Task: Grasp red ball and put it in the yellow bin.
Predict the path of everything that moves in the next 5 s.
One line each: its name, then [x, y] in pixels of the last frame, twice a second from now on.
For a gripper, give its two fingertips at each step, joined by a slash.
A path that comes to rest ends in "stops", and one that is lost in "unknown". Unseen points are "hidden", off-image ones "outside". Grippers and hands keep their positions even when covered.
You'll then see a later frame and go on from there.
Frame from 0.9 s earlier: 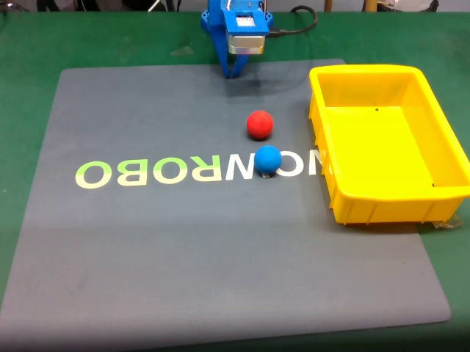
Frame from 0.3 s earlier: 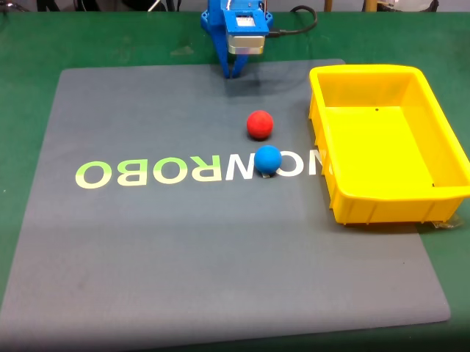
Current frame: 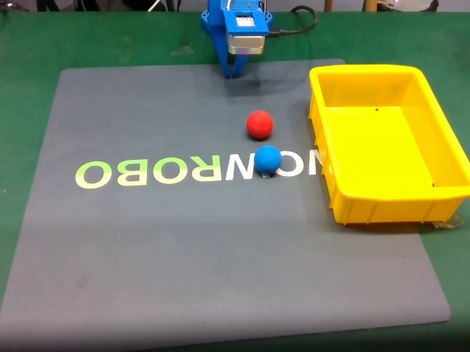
red ball: [260, 125] [260, 125] [260, 125] [260, 125] [260, 125] [260, 125] [259, 125] [280, 113] [332, 83] [377, 65] [390, 94]
blue gripper: [227, 77]/[234, 77] [227, 77]/[234, 76] [222, 77]/[256, 76] [218, 84]/[261, 83] [235, 111]/[280, 108] [239, 133]/[282, 128] [246, 139]/[274, 136] [272, 130]/[292, 128] [329, 101]/[347, 98] [365, 77]/[381, 72] [314, 71]/[327, 68]

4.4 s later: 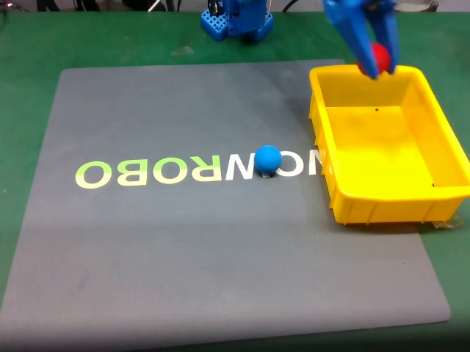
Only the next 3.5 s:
red ball: [375, 59] [387, 88] [400, 117] [412, 146] stops
blue gripper: [375, 78]/[391, 73] [324, 73]/[338, 69] [274, 67]/[284, 65] [224, 61]/[231, 60] [225, 71]/[232, 71] [226, 77]/[232, 77] stops

